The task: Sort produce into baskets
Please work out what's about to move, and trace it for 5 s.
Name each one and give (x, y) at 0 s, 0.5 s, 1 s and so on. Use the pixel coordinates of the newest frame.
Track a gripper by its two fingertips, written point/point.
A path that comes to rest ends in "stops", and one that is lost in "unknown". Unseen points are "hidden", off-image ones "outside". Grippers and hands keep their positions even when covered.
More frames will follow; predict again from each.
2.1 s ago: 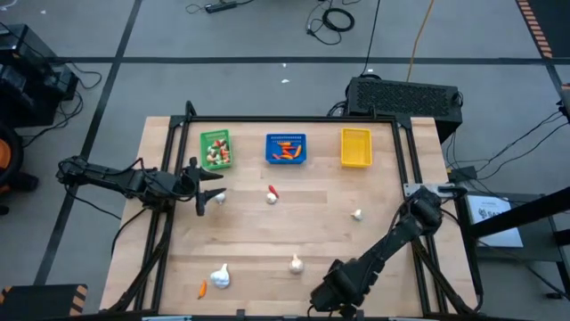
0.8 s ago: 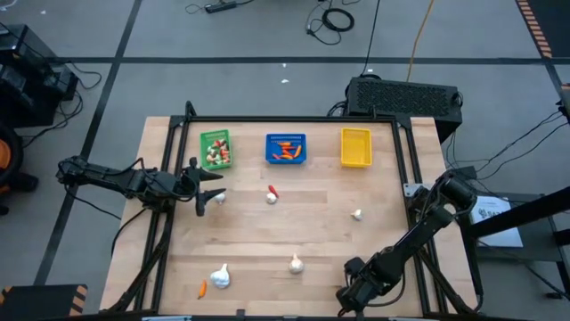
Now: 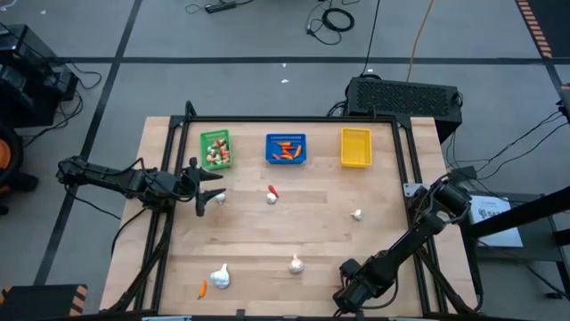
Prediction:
orange toy carrot: hidden hidden hidden hidden (285, 171) (287, 147) (287, 143) (286, 148) (285, 152) stops
robot's right gripper: (355, 300)/(363, 294) (362, 293)/(367, 290) (369, 282)/(370, 281) (321, 225)/(323, 223) (291, 154)/(293, 153) (290, 144)/(291, 143) (290, 146)/(291, 145) (289, 146)/(293, 145) (282, 152)/(286, 150) (257, 190)/(259, 185) (227, 262)/(226, 255)

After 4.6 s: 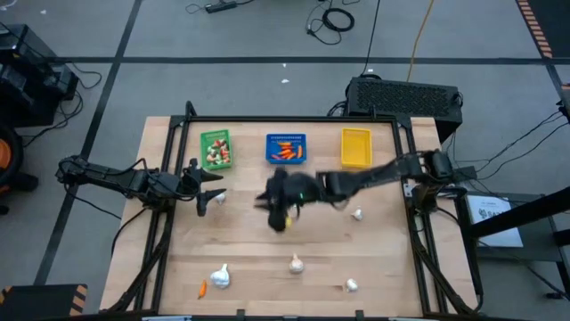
robot's left gripper: (224, 178)/(226, 190) (224, 179)/(227, 190) (225, 185)/(227, 196) (222, 222)/(218, 233) (194, 274)/(193, 285) (196, 287)/(199, 297) (197, 285)/(201, 295) (198, 282)/(202, 291) (199, 281)/(202, 289) (198, 279)/(198, 280) (202, 259)/(203, 261)
robot's right gripper: (254, 206)/(255, 200) (219, 269)/(217, 262) (208, 278)/(205, 268) (234, 265)/(231, 254) (245, 267)/(243, 257) (244, 261)/(242, 251) (243, 255)/(241, 245) (243, 256)/(242, 245) (243, 256)/(242, 245) (242, 256)/(240, 246) (228, 250)/(226, 240)

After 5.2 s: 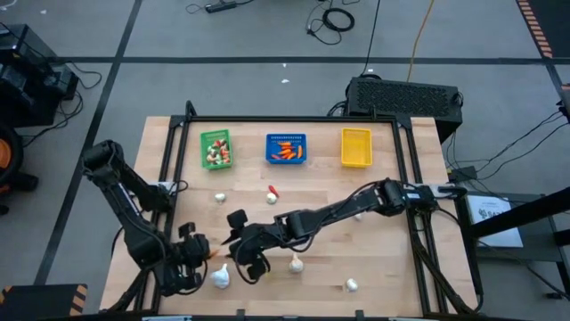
orange toy carrot: (210, 255) (223, 259) (225, 258) (224, 256) (226, 254) hidden hidden (275, 143) (283, 144) (291, 146) (293, 146)
robot's left gripper: (210, 255)/(210, 257) (222, 258)/(222, 260) (226, 256)/(226, 258) (227, 254)/(227, 256) (228, 252)/(228, 255) (224, 231)/(225, 247) (225, 227)/(225, 242) (243, 218)/(242, 233) (244, 217)/(242, 232) (245, 214)/(243, 231) (249, 210)/(246, 226)
robot's right gripper: (226, 254)/(222, 244) (230, 258)/(224, 243) (233, 258)/(227, 243) (232, 255)/(229, 245) (232, 250)/(232, 250) (247, 217)/(247, 217) (264, 165)/(264, 165) (275, 147)/(275, 147) (286, 141)/(286, 141) stops

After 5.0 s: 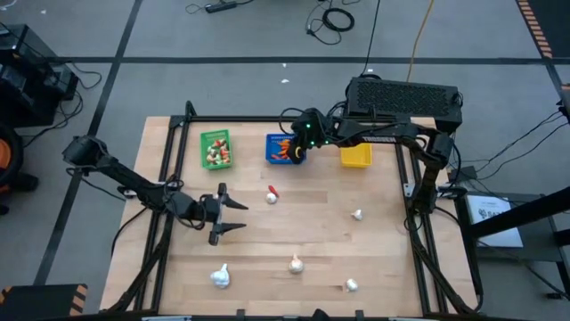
red chili pepper: (273, 191) (273, 191) (273, 191) (273, 191) (273, 191) (273, 191) (271, 191) (270, 190) (270, 179) (276, 158) (278, 154)
robot's right gripper: (289, 142)/(290, 140) (289, 143)/(291, 139) (279, 170)/(281, 165) (274, 185)/(278, 180) (269, 189)/(273, 184) (270, 193)/(273, 189) (271, 195)/(275, 190) (273, 193)/(274, 192) (273, 178)/(273, 178) (286, 151)/(287, 151) (285, 153)/(289, 149)

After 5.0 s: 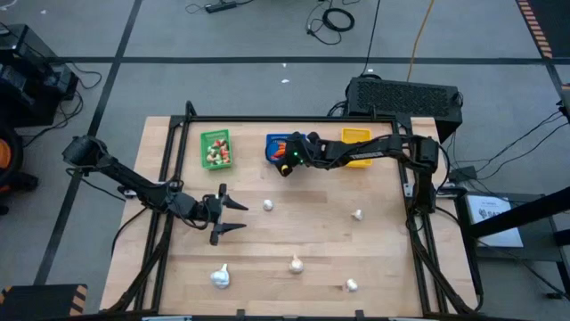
robot's right gripper: (285, 153)/(289, 149) (296, 160)/(300, 155) (338, 167)/(343, 162) (352, 190)/(363, 180) (359, 219)/(370, 203) (356, 225)/(364, 208) (354, 219)/(365, 204) (354, 222)/(365, 209) (355, 219)/(361, 211) (350, 201)/(354, 195) (352, 160)/(358, 156)

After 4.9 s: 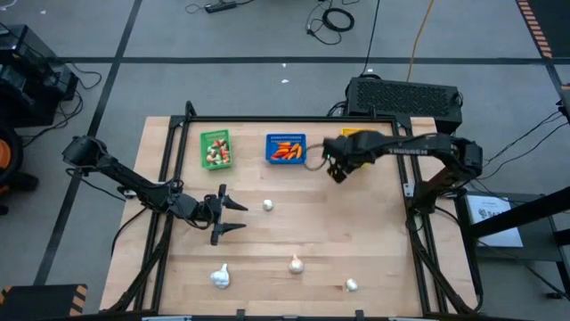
robot's right gripper: (348, 164)/(353, 159) (352, 152)/(359, 148) (348, 157)/(361, 149) (324, 188)/(334, 179) (303, 257)/(302, 240) (300, 275)/(289, 261) (297, 275)/(287, 259) (298, 273)/(289, 260) (288, 258)/(284, 248) (315, 193)/(314, 182) (343, 150)/(348, 142)

